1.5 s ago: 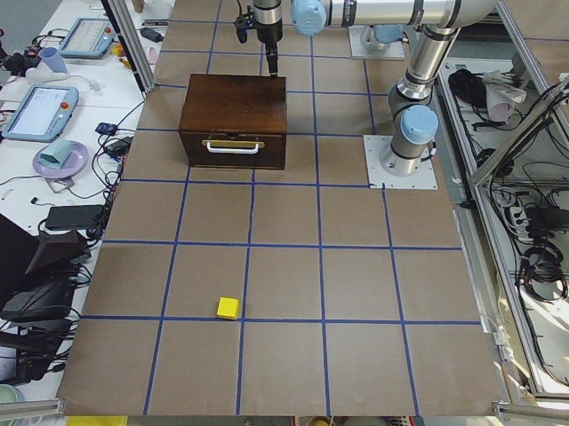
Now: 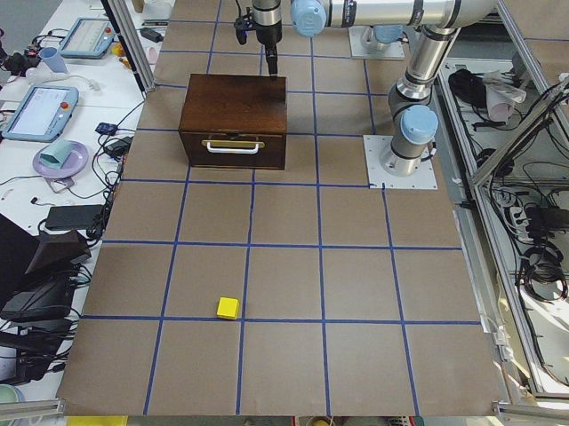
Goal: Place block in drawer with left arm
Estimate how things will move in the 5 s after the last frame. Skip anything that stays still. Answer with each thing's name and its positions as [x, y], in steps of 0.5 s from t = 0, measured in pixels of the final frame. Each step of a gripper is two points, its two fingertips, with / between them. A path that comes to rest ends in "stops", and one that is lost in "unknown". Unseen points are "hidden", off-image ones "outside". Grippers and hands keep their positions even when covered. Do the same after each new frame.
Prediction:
robot's left gripper: [274, 81]/[272, 63] [270, 87]/[267, 68] [261, 106]/[258, 86] [253, 132]/[250, 109] [242, 160]/[241, 136] [233, 177]/[235, 152] [231, 177]/[231, 152] [230, 175]/[231, 149] stops

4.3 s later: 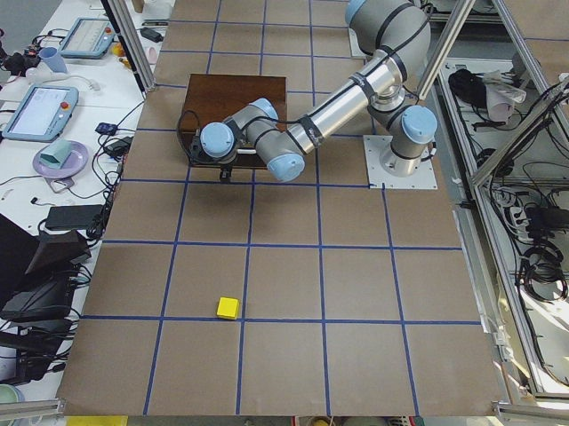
robot's left gripper: [229, 175]/[231, 150] [228, 173]/[232, 148] [228, 173]/[232, 148] [229, 176]/[232, 151] [228, 178]/[232, 153] [228, 180]/[232, 156] [226, 181]/[231, 156] [224, 183]/[230, 159] [221, 185]/[228, 161] [220, 188]/[227, 163] [218, 190]/[226, 165]

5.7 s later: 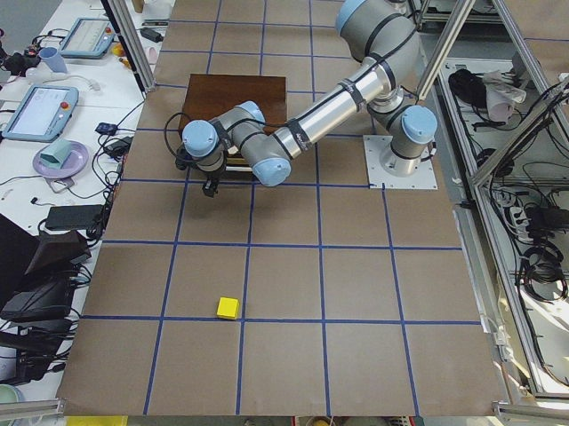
robot's left gripper: [216, 192]/[224, 168] [215, 196]/[224, 172] [214, 198]/[223, 174] [211, 200]/[221, 176] [211, 202]/[221, 178] [211, 208]/[222, 183] [208, 220]/[218, 194] [214, 258]/[221, 229] [220, 291]/[226, 262] [224, 310]/[229, 280] [224, 322]/[230, 292]

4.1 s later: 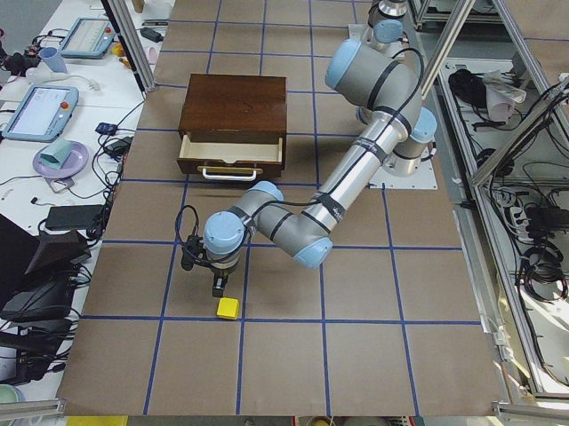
yellow block: [228, 308] [228, 308] [228, 308] [227, 300] [225, 285] [224, 269] [223, 224] [221, 172] [221, 148] [222, 145] [224, 142]
robot's left gripper: [222, 297]/[228, 268] [224, 315]/[230, 285] [224, 324]/[229, 294] [224, 323]/[228, 300] [223, 319]/[226, 301] [219, 291]/[224, 274] [219, 230]/[223, 213] [217, 175]/[220, 159] [218, 147]/[219, 133] [218, 144]/[220, 130] [221, 150]/[223, 137]

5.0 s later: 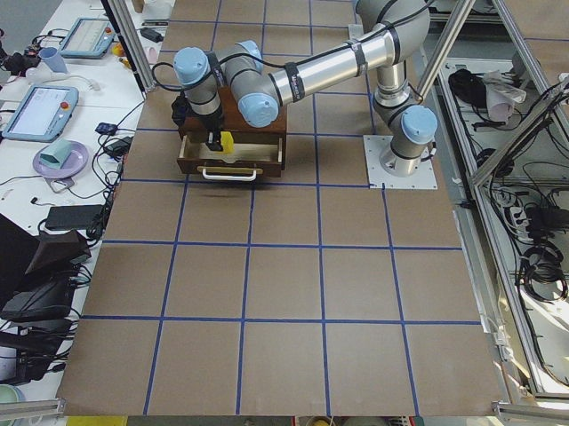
yellow block: [224, 142] [225, 146] [225, 149] [226, 152] stops
robot's left gripper: [220, 150]/[223, 137] [222, 156]/[224, 143] [222, 158]/[224, 145] [224, 160]/[226, 146] [222, 163]/[225, 140] [220, 157]/[223, 134] [221, 141]/[222, 119] [224, 113]/[226, 93] [235, 91]/[235, 73] [248, 84]/[248, 66] [258, 82]/[258, 64]

